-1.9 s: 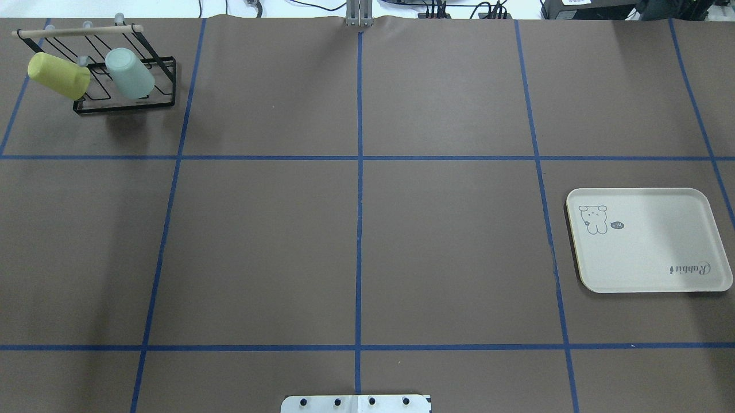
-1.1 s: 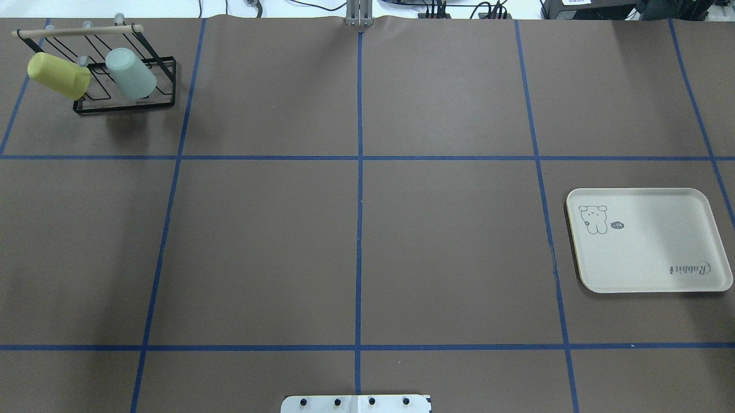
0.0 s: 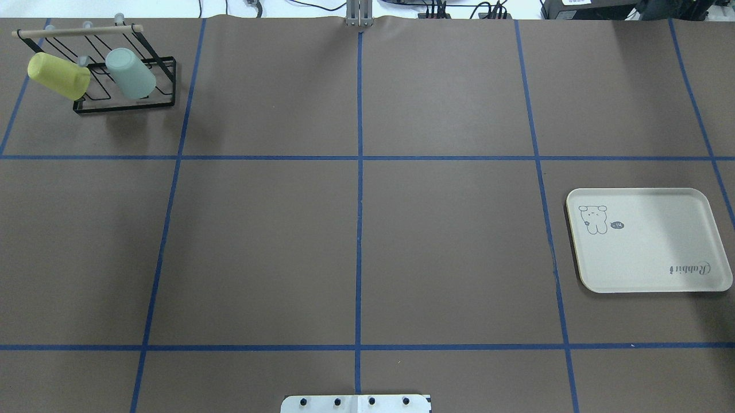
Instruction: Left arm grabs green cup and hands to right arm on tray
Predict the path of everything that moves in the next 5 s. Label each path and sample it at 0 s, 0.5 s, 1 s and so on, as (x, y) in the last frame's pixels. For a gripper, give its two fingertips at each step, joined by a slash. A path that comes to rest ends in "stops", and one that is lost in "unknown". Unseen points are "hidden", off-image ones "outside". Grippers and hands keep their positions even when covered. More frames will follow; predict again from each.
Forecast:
pale green cup: (130, 73) (130, 73) (130, 73) (130, 73) (130, 73) (130, 73) (133, 73) (132, 67) (117, 49) (99, 32) (124, 28)
robot's left gripper: outside outside (37, 43)/(78, 56) (74, 45)/(118, 57) (98, 53)/(141, 65) (97, 54)/(140, 66) (108, 60)/(143, 70) (110, 53)/(140, 64) (87, 28)/(118, 39) (57, 5)/(90, 12) (100, 15)/(131, 11)
robot's right gripper: outside outside (689, 121)/(725, 113) (674, 120)/(710, 113) (673, 120)/(709, 113) (673, 120)/(709, 113) (673, 120)/(709, 113) (672, 119)/(709, 112) (672, 118)/(708, 111) (666, 115)/(701, 107) (637, 109)/(668, 104)

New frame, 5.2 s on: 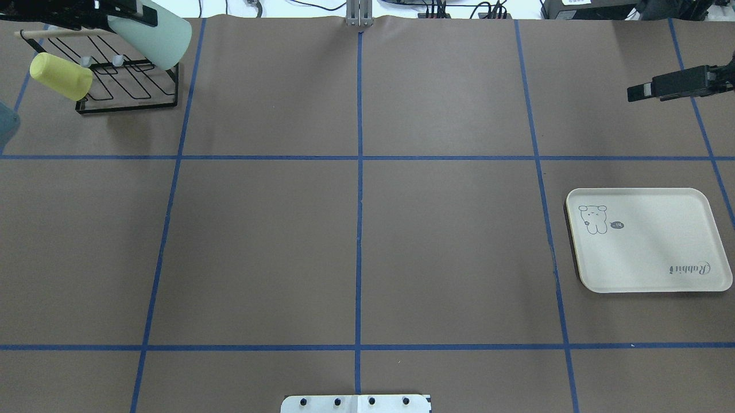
pale green cup: (150, 31) (206, 40) (285, 38) (319, 42) (346, 57) (366, 78) (376, 91) (387, 103) (390, 108) (403, 101) (409, 94)
robot's left gripper: (125, 26)/(154, 18) (190, 35)/(218, 16) (256, 38)/(288, 9) (289, 44)/(322, 6) (317, 65)/(348, 21) (337, 96)/(369, 55) (351, 116)/(385, 79) (357, 118)/(392, 80) (357, 117)/(392, 80) (346, 119)/(396, 65) (343, 111)/(392, 57)
robot's right gripper: (629, 95)/(659, 94) (601, 35)/(620, 54) (566, 29)/(554, 62) (492, 68)/(461, 103) (471, 69)/(426, 110) (464, 66)/(417, 109) (459, 55)/(412, 101) (453, 56)/(409, 99) (429, 62)/(406, 86) (418, 70)/(411, 78) (416, 74)/(415, 75)

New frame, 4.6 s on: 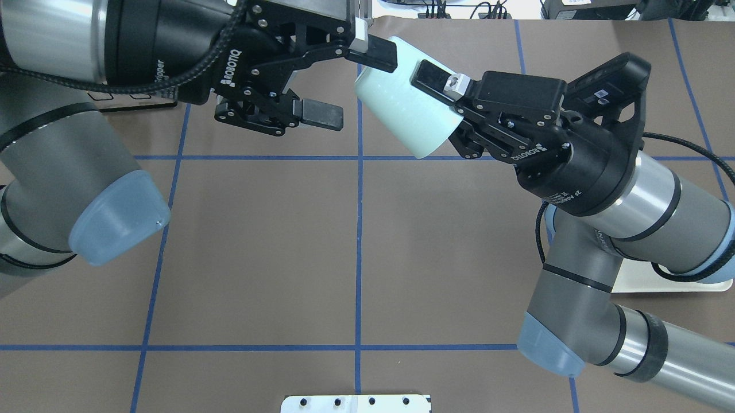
pale green cup: (410, 98) (408, 93) (418, 81) (492, 75) (576, 98) (658, 133) (710, 158) (728, 179) (702, 201) (672, 222) (655, 234)
robot's left gripper: (346, 118)/(396, 64) (341, 109)/(390, 56) (329, 112)/(374, 71) (285, 117)/(329, 97) (167, 113)/(210, 113) (13, 121)/(58, 135) outside outside outside stops
robot's right gripper: (416, 73)/(414, 75) (412, 72)/(411, 74) (409, 57)/(409, 59) (473, 55)/(474, 56) (536, 76)/(538, 77) (628, 131)/(630, 131) (686, 161)/(688, 161) (709, 184)/(711, 184) (692, 215)/(693, 214) (651, 240)/(653, 239) (624, 235)/(637, 232)

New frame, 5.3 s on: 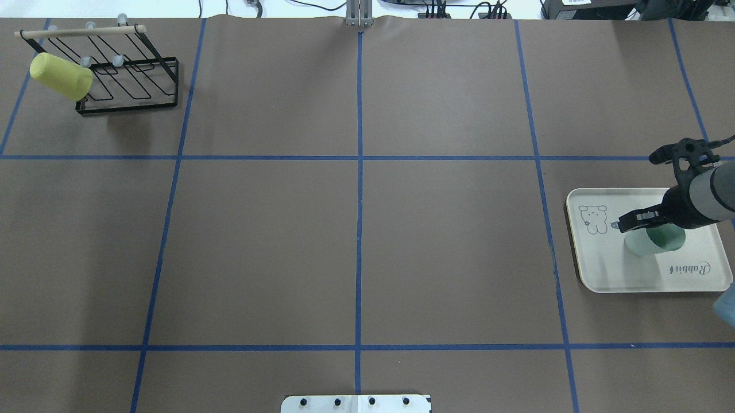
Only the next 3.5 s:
robot's right gripper: (620, 228)/(647, 223) (639, 207)/(683, 201) (718, 187)/outside outside outside outside stops

